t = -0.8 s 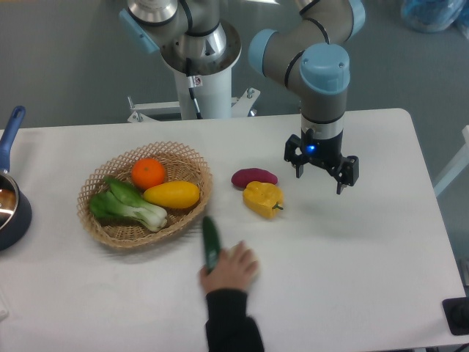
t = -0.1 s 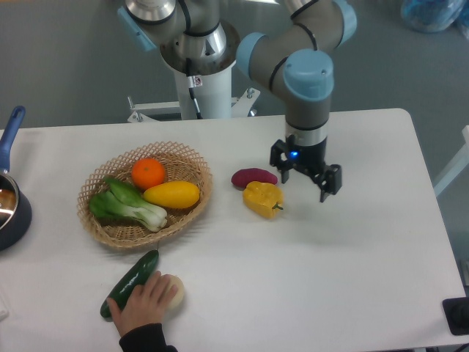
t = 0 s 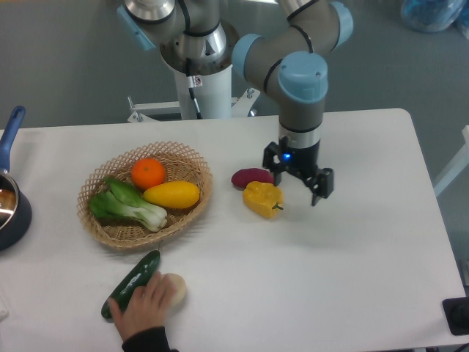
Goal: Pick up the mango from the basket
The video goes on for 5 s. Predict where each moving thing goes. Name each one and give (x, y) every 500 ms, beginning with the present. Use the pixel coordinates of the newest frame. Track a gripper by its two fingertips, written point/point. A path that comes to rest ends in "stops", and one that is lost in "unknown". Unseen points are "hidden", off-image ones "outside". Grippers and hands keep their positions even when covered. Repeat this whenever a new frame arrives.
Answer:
yellow mango: (172, 195) (172, 195) (172, 195) (172, 195) (172, 195) (172, 195) (177, 196) (186, 194) (195, 193) (245, 199) (287, 201)
gripper: (322, 199)/(286, 182) (264, 219)/(233, 197) (210, 214)/(189, 184) (187, 211)/(171, 178) (182, 208)/(168, 175) (182, 207)/(169, 176) (187, 215)/(177, 193) (189, 210)/(179, 188) (204, 205)/(188, 186) (264, 208)/(242, 193) (323, 202)/(297, 190)

